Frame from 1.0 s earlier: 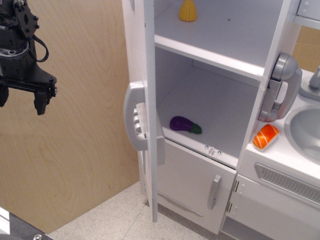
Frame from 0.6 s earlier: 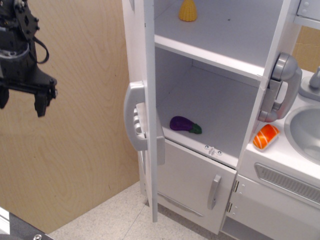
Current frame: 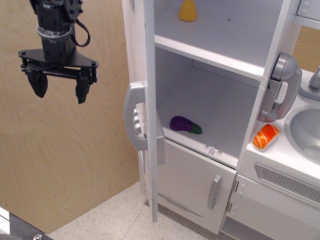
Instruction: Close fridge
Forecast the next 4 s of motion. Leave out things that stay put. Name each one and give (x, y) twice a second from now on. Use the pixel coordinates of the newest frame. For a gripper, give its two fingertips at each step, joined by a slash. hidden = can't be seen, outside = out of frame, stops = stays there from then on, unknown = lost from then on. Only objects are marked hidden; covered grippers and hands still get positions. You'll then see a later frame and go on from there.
white fridge door with dispenser: (142, 91) (145, 91) (149, 91) (173, 88) (190, 83) (196, 79) (201, 75) stops
black two-finger gripper: (41, 97)/(81, 104) (66, 81)/(104, 89) (90, 65)/(126, 74) (111, 52)/(146, 60) (126, 48)/(161, 55) (132, 43)/(166, 49) (141, 39)/(175, 43) (130, 53)/(165, 59) (90, 66)/(126, 74)

